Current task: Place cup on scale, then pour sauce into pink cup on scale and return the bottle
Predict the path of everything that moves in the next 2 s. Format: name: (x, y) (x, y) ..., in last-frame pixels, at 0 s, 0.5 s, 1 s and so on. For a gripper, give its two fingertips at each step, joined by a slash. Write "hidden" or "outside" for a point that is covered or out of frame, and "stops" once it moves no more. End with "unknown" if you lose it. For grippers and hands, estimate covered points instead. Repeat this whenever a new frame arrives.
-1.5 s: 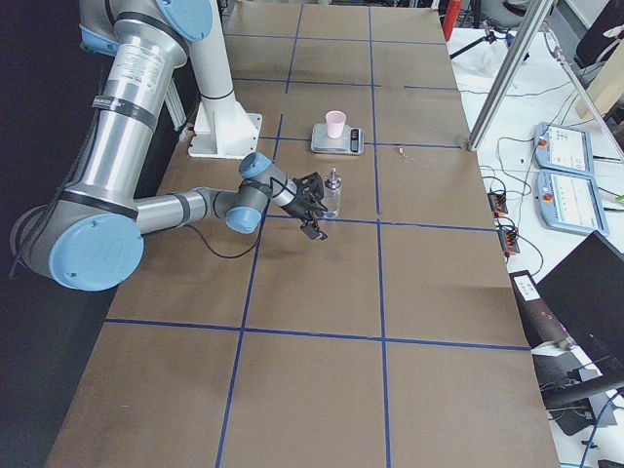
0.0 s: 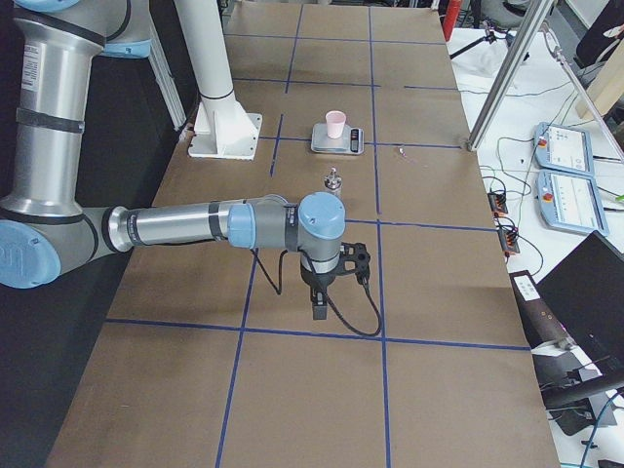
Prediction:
robot's right gripper: (315, 282)/(318, 315) (308, 294)/(308, 328) (312, 291)/(312, 325) stops

